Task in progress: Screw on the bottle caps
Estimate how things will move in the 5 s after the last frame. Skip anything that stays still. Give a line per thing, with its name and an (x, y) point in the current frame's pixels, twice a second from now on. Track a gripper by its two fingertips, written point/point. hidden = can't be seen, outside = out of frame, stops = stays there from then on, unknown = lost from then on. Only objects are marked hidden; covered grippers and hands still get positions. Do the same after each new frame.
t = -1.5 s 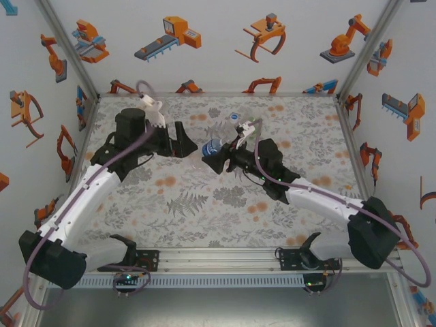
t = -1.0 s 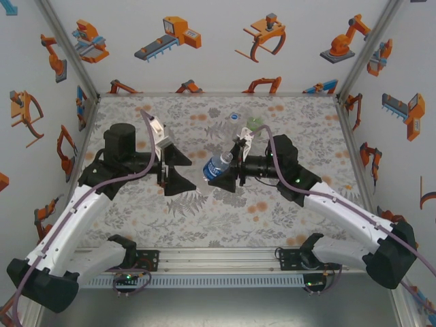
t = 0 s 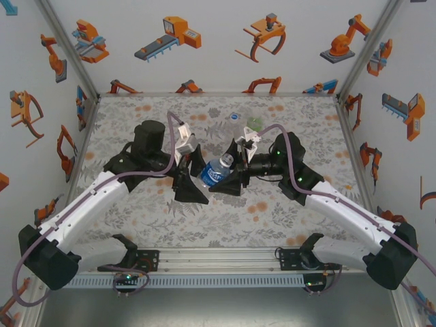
clear bottle with blue label: (212, 174) (206, 170) (201, 165) (196, 161) (196, 158) stops
robot's left gripper: (216, 174)/(210, 190) (218, 175)/(213, 186) (202, 156)/(202, 170) (194, 156)/(198, 170) (193, 153)/(199, 166) stops
robot's right gripper: (210, 176)/(209, 161) (212, 176)/(211, 160) (217, 165)/(225, 149) (239, 157)/(250, 156) (250, 165)/(262, 166) (250, 166)/(261, 166) (250, 169)/(259, 169) (244, 168)/(251, 168) (225, 178)/(233, 176) stops

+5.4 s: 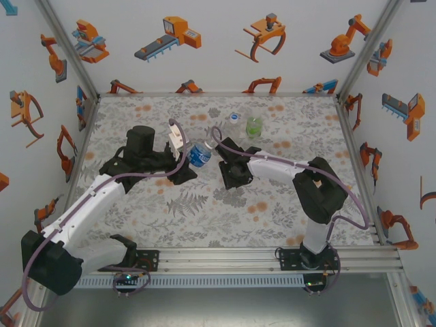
robot's right gripper: (225, 178)/(234, 176) (225, 177)/(233, 175) (225, 177)/(233, 176) (225, 177)/(232, 175) (224, 179)/(230, 177) (221, 178)/(225, 178) (242, 173)/(252, 175) (233, 174)/(243, 173) (233, 177)/(242, 176) (234, 176)/(241, 175) (232, 169)/(239, 168)

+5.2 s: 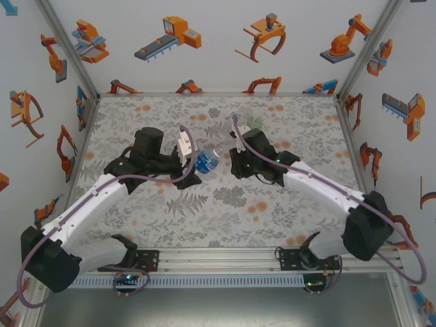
clear bottle with blue label: (204, 164) (200, 170) (200, 185) (200, 190) (200, 190) (199, 191) (200, 189) (201, 186) stops
white and blue bottle cap: hidden (238, 163) (230, 179) (222, 186) (220, 187) (219, 187) (219, 185) (220, 181) stops
robot's left gripper: (201, 160)/(206, 173) (200, 164)/(203, 179) (201, 179)/(201, 196) (202, 183)/(200, 199) (202, 184)/(200, 200) (202, 184)/(201, 200) (197, 182)/(197, 198) (194, 179)/(196, 194) (202, 178)/(202, 194) stops
robot's right gripper: (230, 161)/(237, 158) (233, 160)/(238, 153) (227, 180)/(228, 170) (220, 187)/(219, 177) (218, 188)/(217, 178) (217, 189)/(216, 178) (213, 173)/(218, 169) (216, 164)/(221, 167) (220, 153)/(231, 149) (217, 182)/(219, 165) (217, 183)/(217, 173)

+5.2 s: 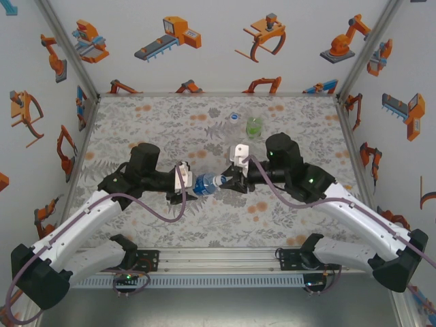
robot's right gripper: (216, 181)/(217, 171) (220, 164)/(225, 165) (218, 159)/(227, 162) (221, 168)/(227, 155) (219, 184)/(219, 168) (218, 185)/(218, 173) (216, 170)/(220, 165) (220, 163)/(227, 167) (220, 174)/(226, 159) (221, 189)/(220, 173) (218, 185)/(218, 176)

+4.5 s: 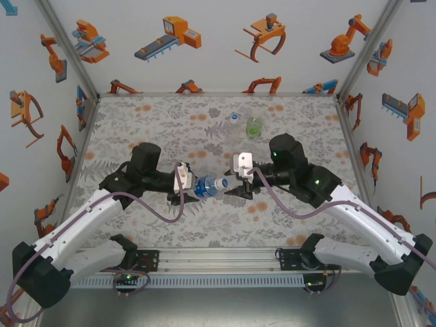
robot's right gripper: (221, 189)/(221, 173) (218, 186)/(218, 176) (217, 167)/(222, 166) (219, 158)/(227, 161) (220, 180)/(223, 164) (219, 191)/(218, 178) (216, 177)/(219, 170) (221, 163)/(226, 166) (222, 161)/(231, 152) (219, 189)/(217, 173) (218, 189)/(217, 179)

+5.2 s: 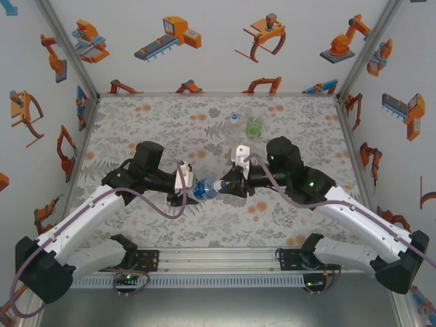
robot's right gripper: (216, 184)/(217, 175) (218, 165)/(224, 168) (218, 164)/(227, 157) (219, 190)/(218, 173) (218, 189)/(217, 176) (217, 188)/(216, 178) (219, 167)/(225, 167) (216, 157)/(228, 153) (219, 187)/(219, 168) (218, 190)/(217, 179) (216, 181)/(219, 173)

